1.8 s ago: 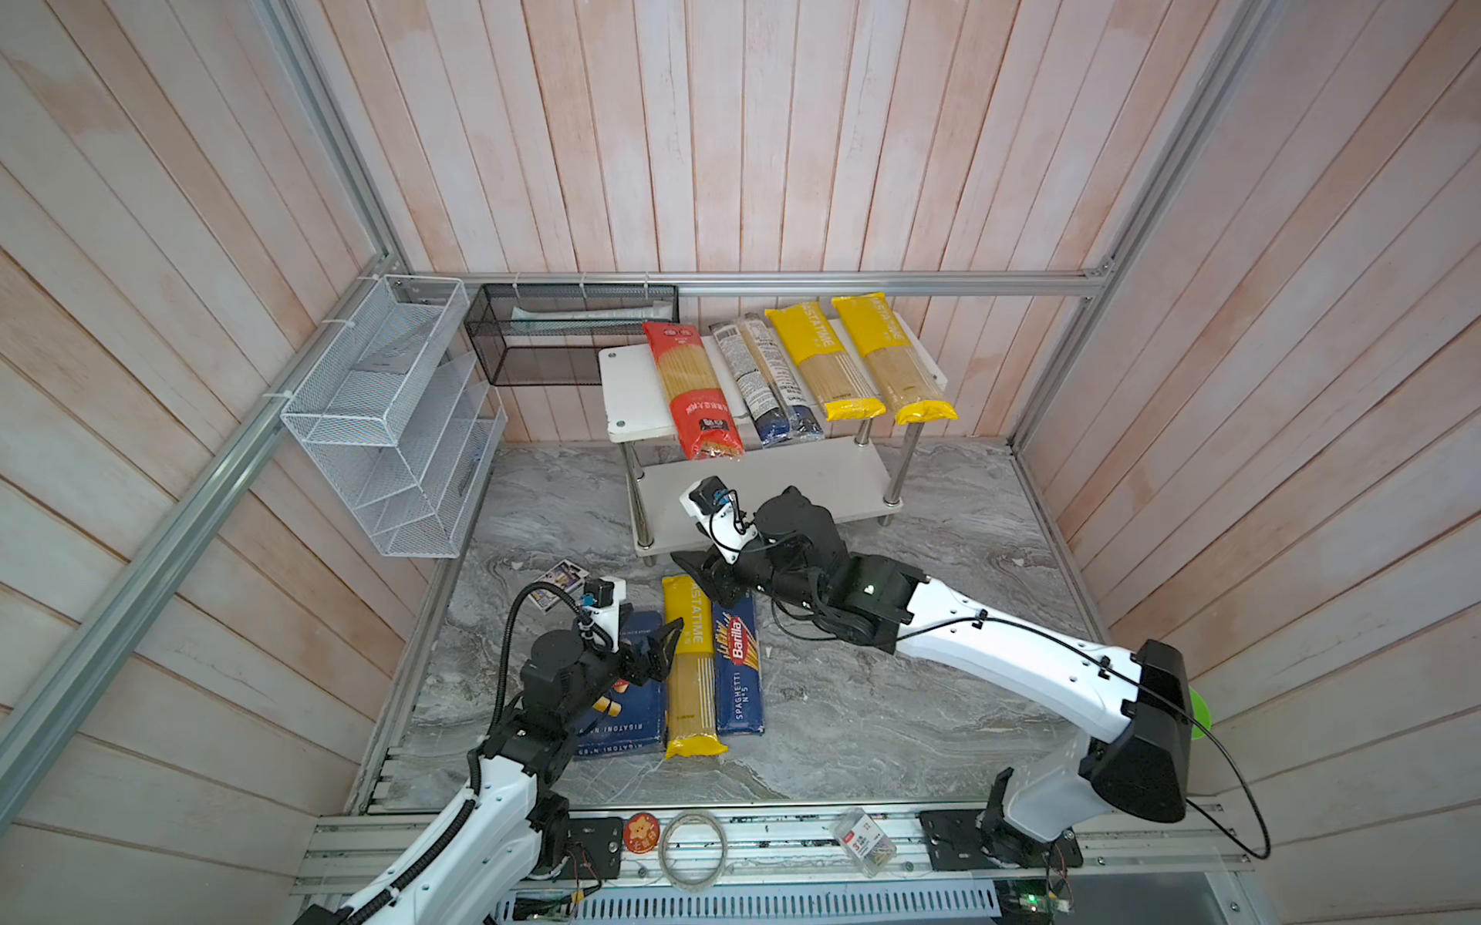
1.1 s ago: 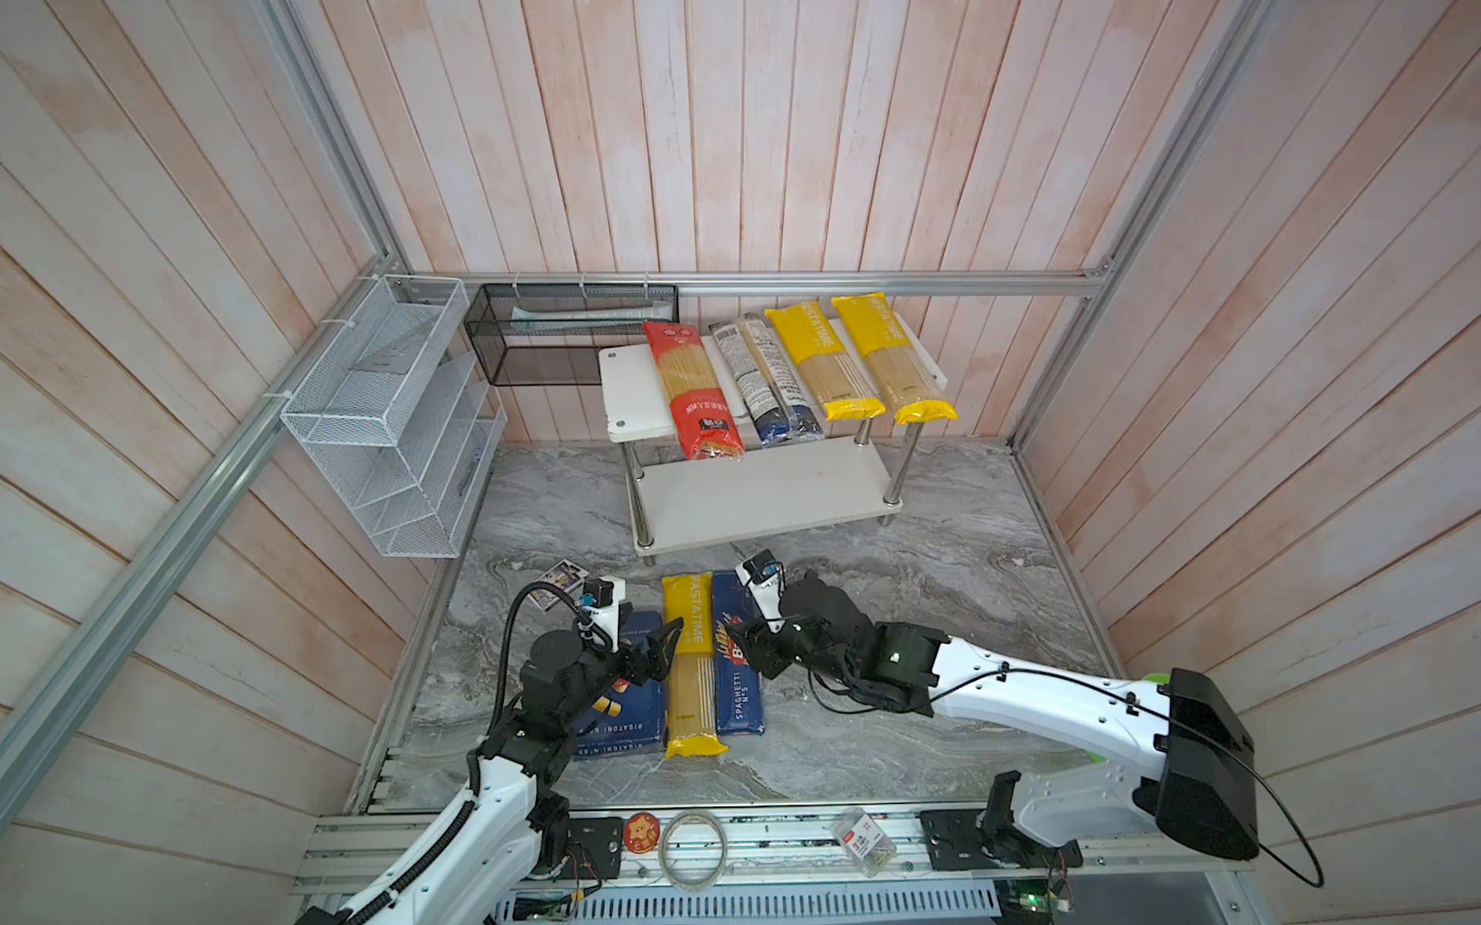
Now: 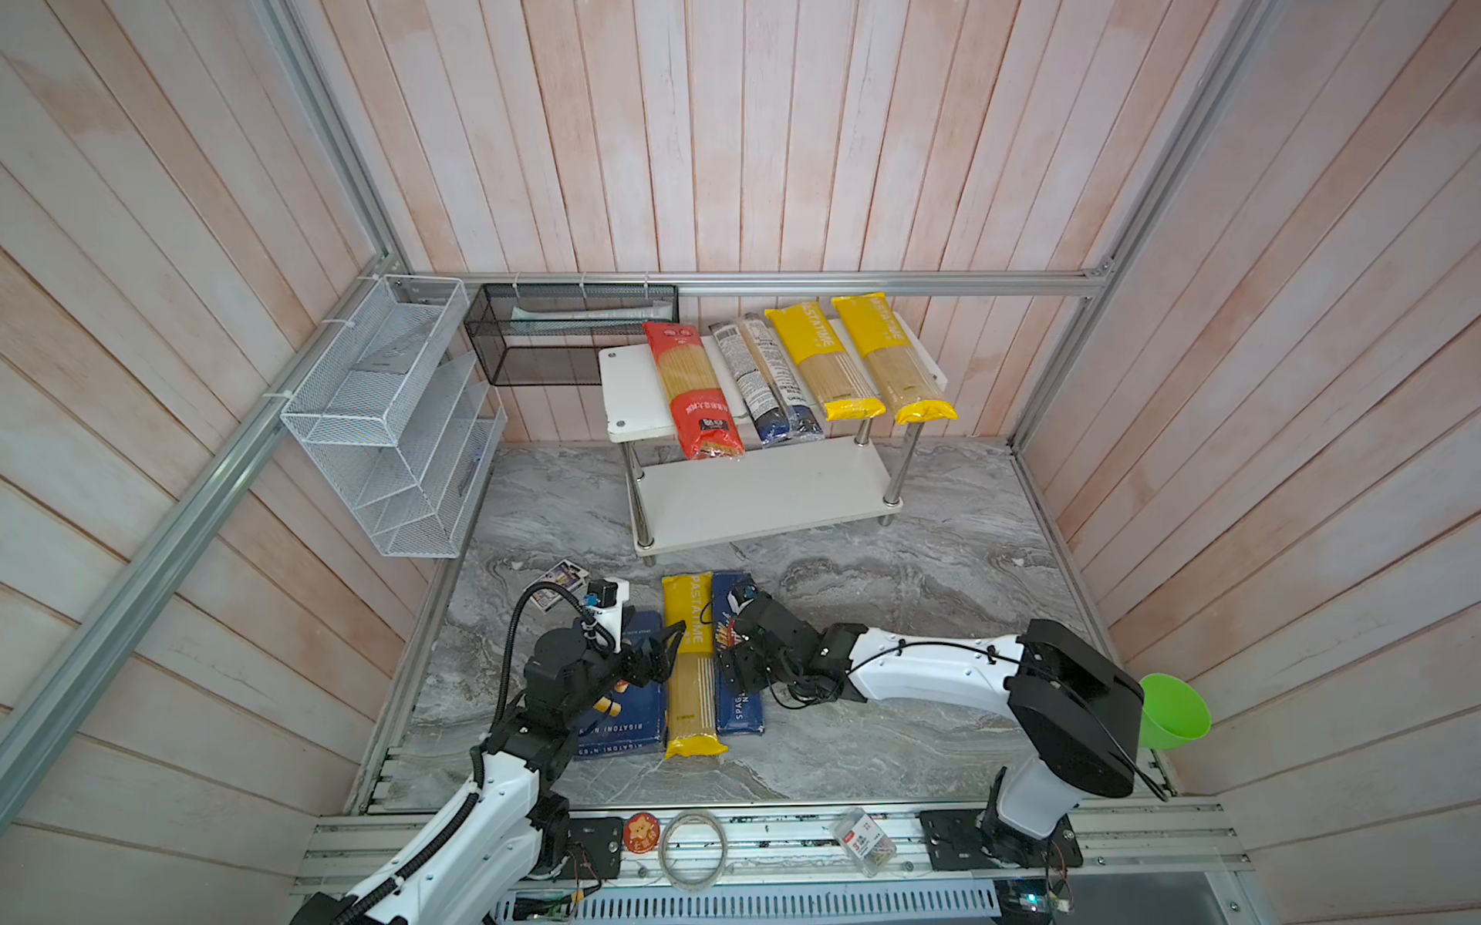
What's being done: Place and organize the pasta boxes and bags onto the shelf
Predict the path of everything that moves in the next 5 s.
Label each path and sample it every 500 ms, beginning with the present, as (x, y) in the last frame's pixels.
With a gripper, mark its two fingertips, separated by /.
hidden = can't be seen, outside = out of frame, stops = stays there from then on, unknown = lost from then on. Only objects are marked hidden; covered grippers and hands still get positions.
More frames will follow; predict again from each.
narrow blue spaghetti box: (736, 652) (736, 652) (740, 654) (760, 652) (761, 652) (761, 652) (761, 652) (766, 649) (792, 636) (824, 621) (846, 591)
robot's right gripper: (720, 664)/(765, 643) (712, 665)/(758, 643) (722, 667)/(767, 645) (748, 663)/(791, 636) (748, 674)/(792, 647) (743, 682)/(788, 657) (746, 676)/(788, 654) (754, 666)/(784, 653) (775, 663)/(795, 655) (817, 636)/(836, 631) (845, 611)/(863, 607)

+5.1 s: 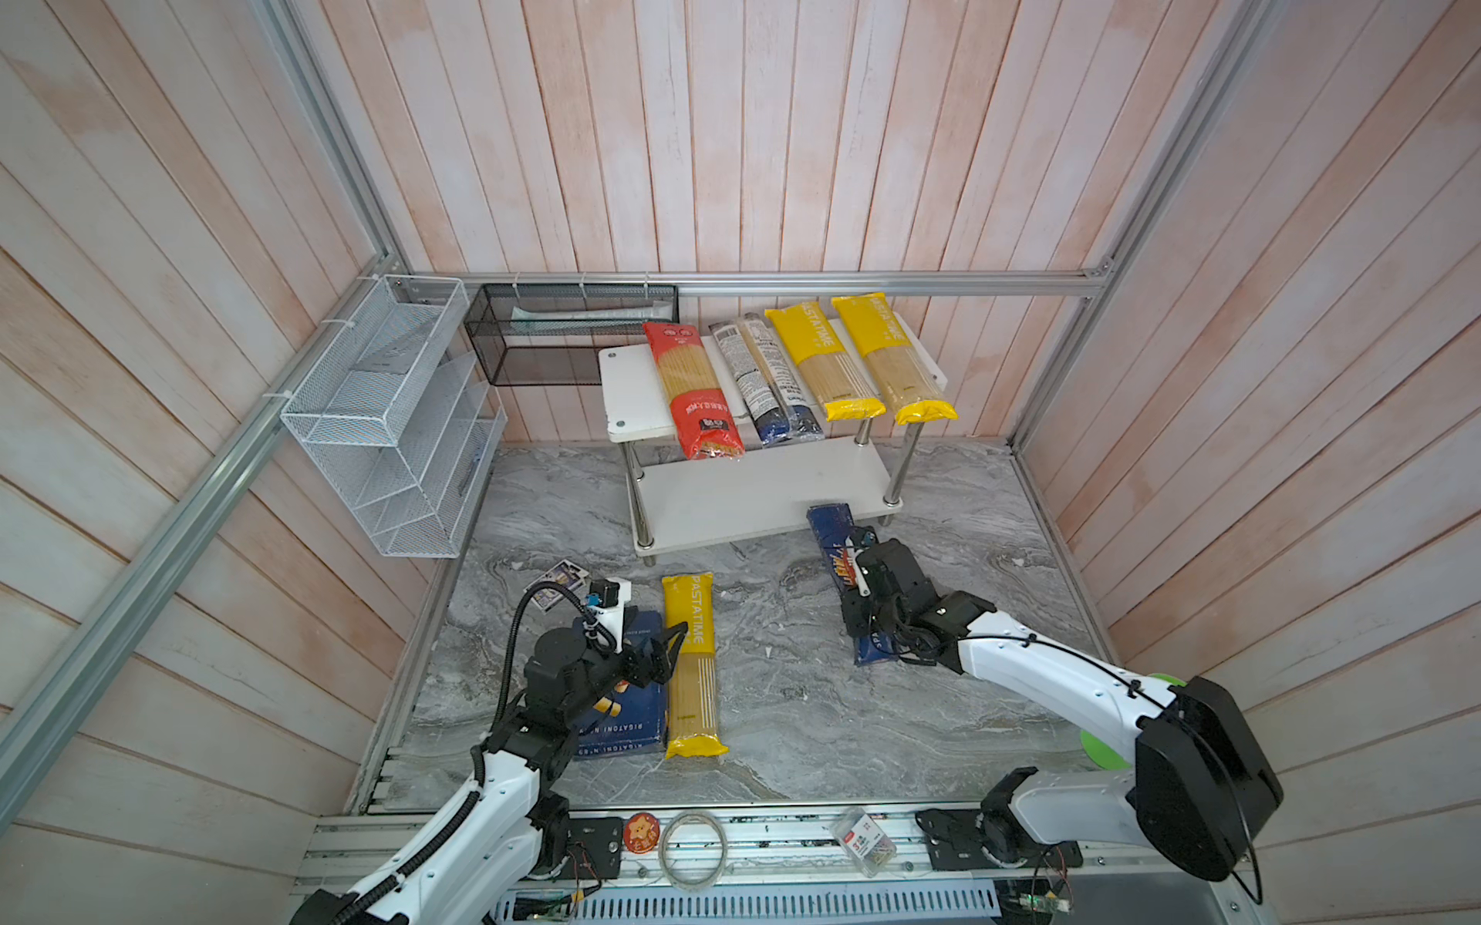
narrow blue spaghetti box: (852, 583) (862, 550) (862, 528) (859, 510) (859, 491) (861, 484) stops
robot's right gripper: (844, 598)/(863, 594) (857, 570)/(875, 567) (852, 536)/(869, 533) (849, 519)/(866, 516) (848, 503)/(864, 500) (848, 495)/(867, 493) (844, 495)/(873, 491) (863, 536)/(896, 535) (849, 559)/(879, 558) (840, 542)/(870, 541) (841, 561)/(873, 558)

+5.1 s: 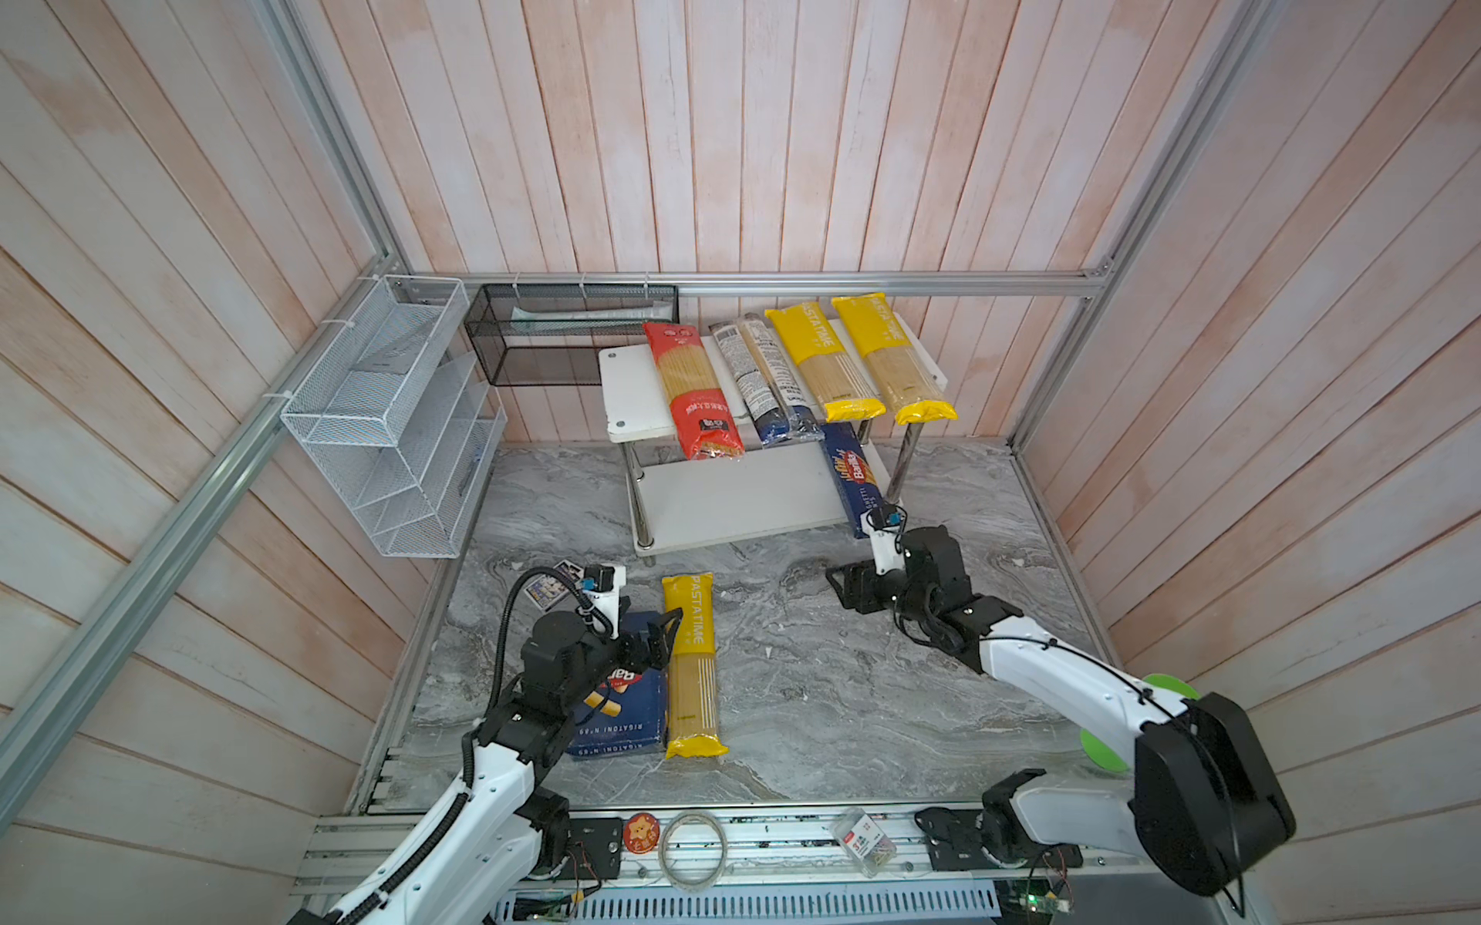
yellow spaghetti bag: (690, 666) (690, 666) (690, 666) (690, 666) (694, 666) (718, 666) (724, 666) stops
robot's left gripper: (629, 599)/(680, 611) (582, 602)/(640, 603) (578, 606)/(637, 604) (566, 606)/(626, 604) (568, 608)/(628, 606) (576, 610)/(635, 608) (589, 617)/(644, 615) (595, 626)/(648, 624) (605, 628)/(656, 628) stops
robot's right gripper: (827, 573)/(860, 567) (743, 658)/(779, 641) (684, 656)/(729, 637) (673, 686)/(721, 661) (679, 682)/(728, 657) (720, 687)/(768, 663) (710, 703)/(753, 668) (711, 700)/(755, 665) (708, 689)/(746, 661) (713, 684)/(739, 665) (723, 679)/(738, 669)

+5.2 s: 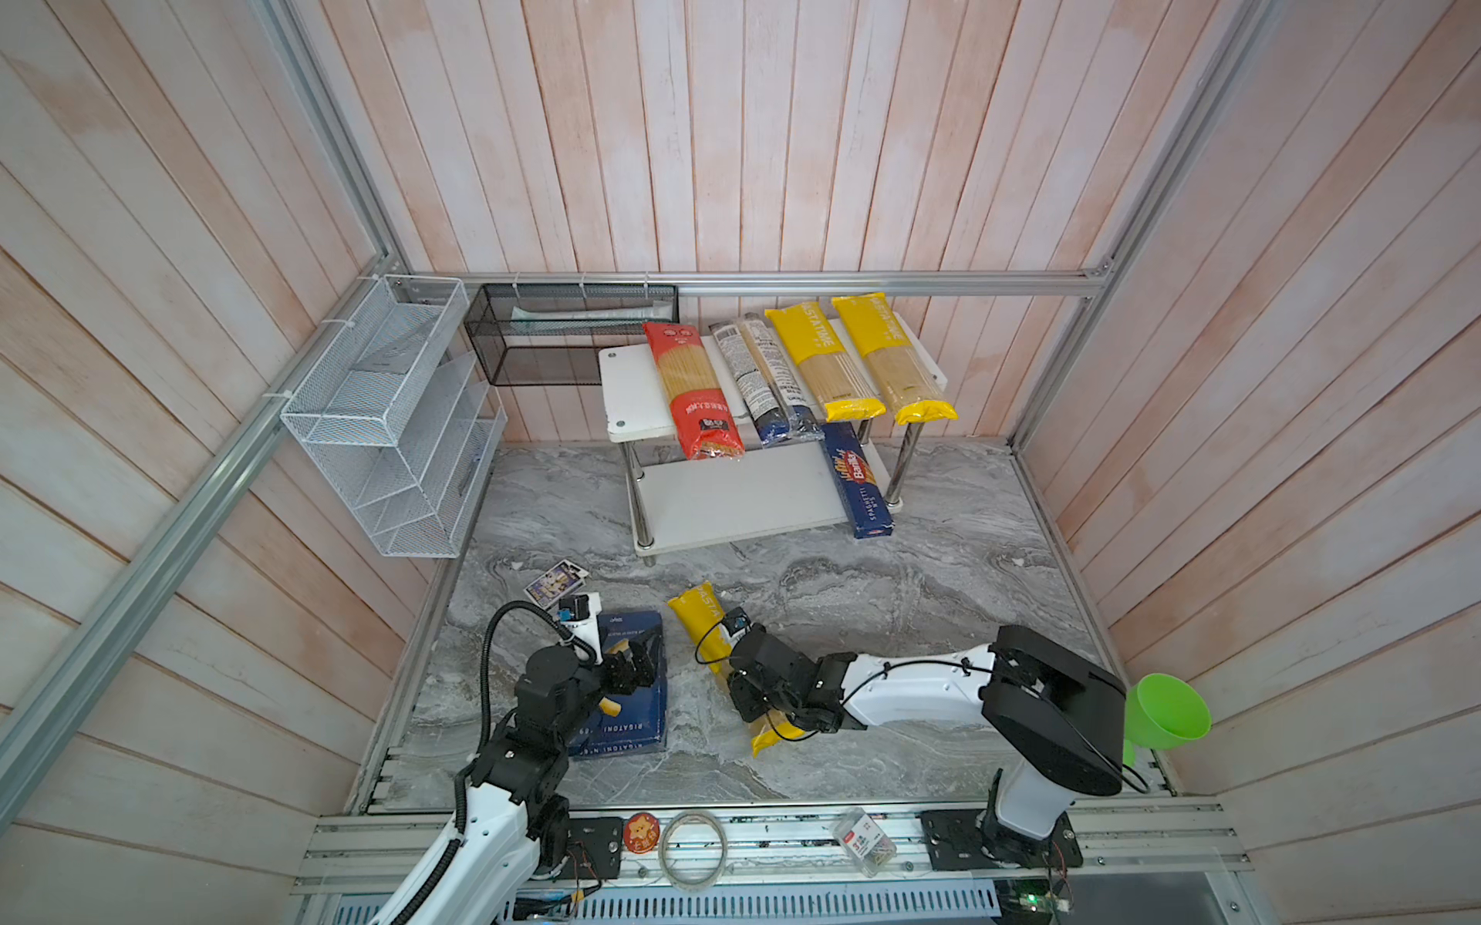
yellow spaghetti bag: (740, 666) (771, 666) (795, 642) (822, 615) (837, 586) (831, 564) (828, 548) (821, 527) (816, 506) (810, 495) (812, 493)
robot's right gripper: (729, 681)/(743, 672) (762, 675)/(774, 669) (788, 650)/(801, 646) (817, 624)/(831, 621) (832, 592)/(845, 589) (825, 575)/(838, 572) (822, 559)/(834, 556) (810, 536)/(822, 534) (808, 512)/(820, 510) (799, 497)/(811, 494) (803, 483)/(820, 481)

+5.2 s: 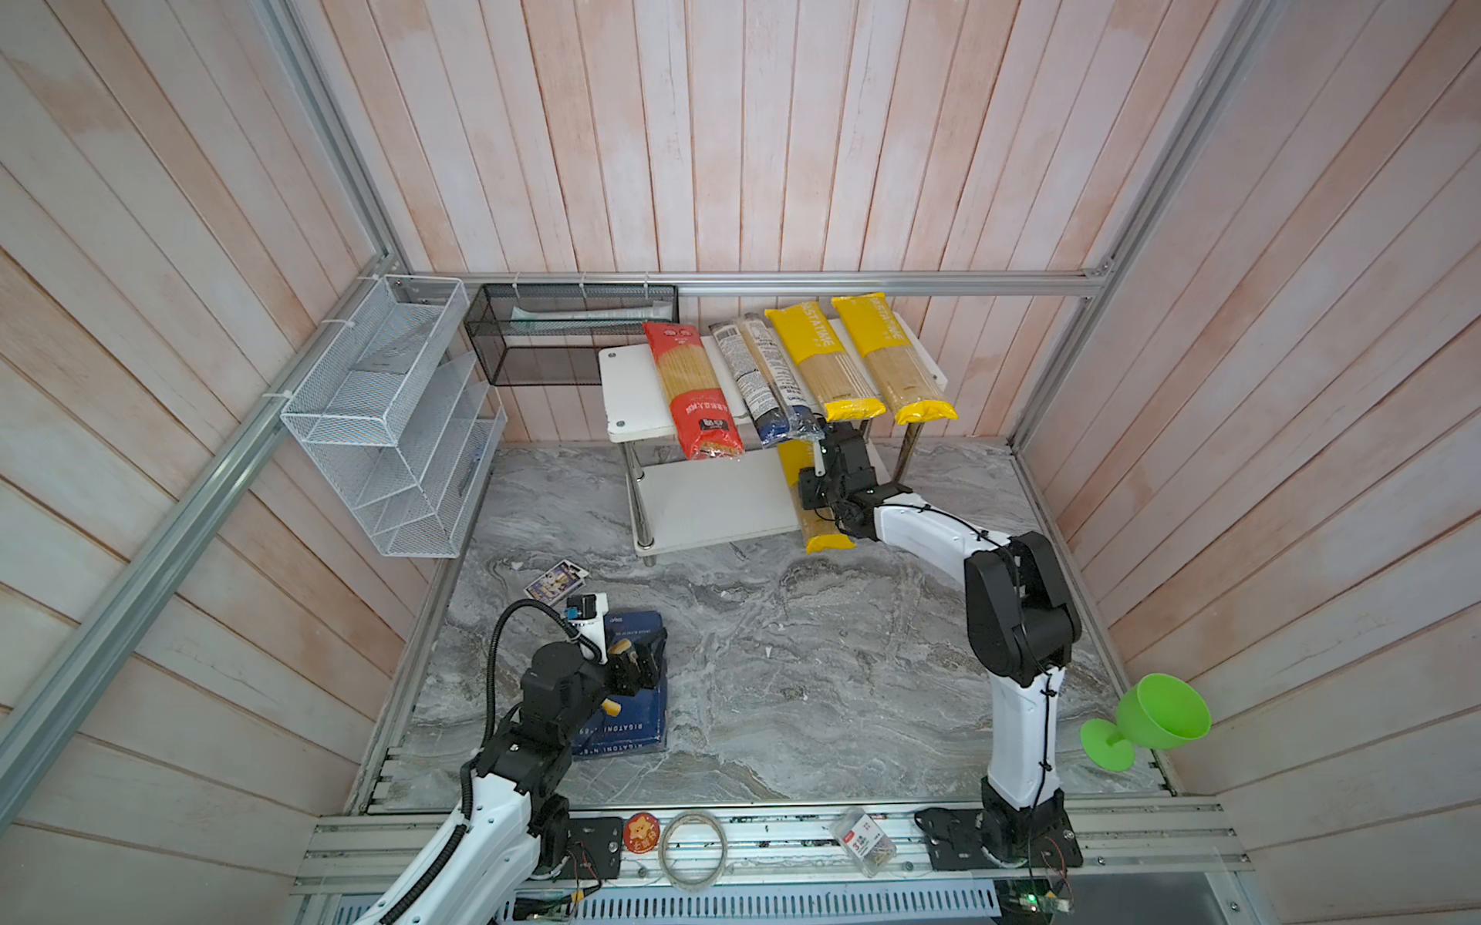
wide blue Barilla pasta box: (616, 684) (616, 684) (616, 684) (616, 684) (617, 684) (620, 683) (631, 682) (656, 682) (685, 686) (700, 688) (708, 689)
robot's left gripper: (614, 630)/(664, 633) (613, 630)/(663, 632) (597, 615)/(650, 609) (572, 627)/(623, 600) (555, 661)/(602, 625) (571, 663)/(616, 629) (589, 659)/(630, 628) (623, 647)/(664, 623) (661, 625)/(705, 609) (679, 609)/(729, 601) (623, 683)/(673, 657)
robot's right gripper: (800, 478)/(822, 475) (808, 500)/(833, 496) (772, 560)/(797, 550) (757, 637)/(781, 623) (742, 652)/(764, 639) (717, 672)/(739, 658) (686, 690)/(708, 675) (715, 685)/(738, 673) (774, 669)/(799, 663) (790, 671)/(815, 666) (770, 642)/(795, 633)

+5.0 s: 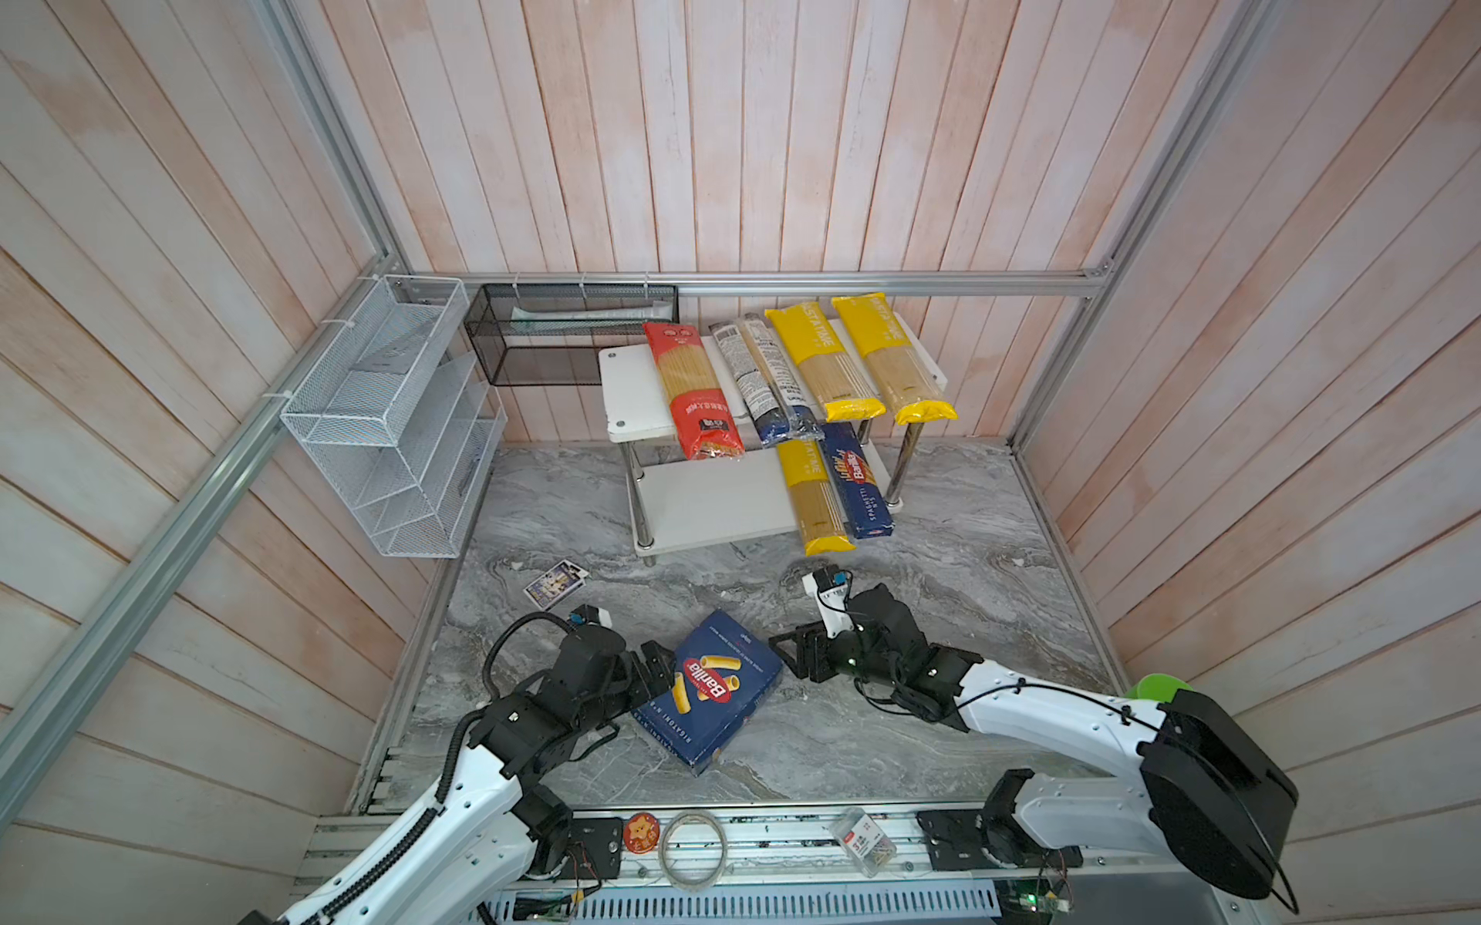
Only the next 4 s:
wide blue Barilla pasta box: (708, 689) (710, 689) (713, 687) (717, 683) (720, 680) (722, 679) (720, 675) (720, 671) (721, 640)
robot's left gripper: (623, 683)/(673, 657) (631, 722)/(682, 692) (641, 718)/(693, 693) (644, 669)/(696, 650) (637, 708)/(687, 685) (653, 706)/(704, 688) (658, 700)/(708, 683) (663, 687)/(716, 674) (663, 671)/(719, 663)
robot's right gripper: (770, 642)/(795, 633) (749, 648)/(771, 638) (752, 657)/(773, 647) (770, 669)/(790, 659) (767, 655)/(790, 645) (762, 658)/(784, 648) (757, 665)/(779, 655) (753, 664)/(773, 657) (744, 630)/(765, 623)

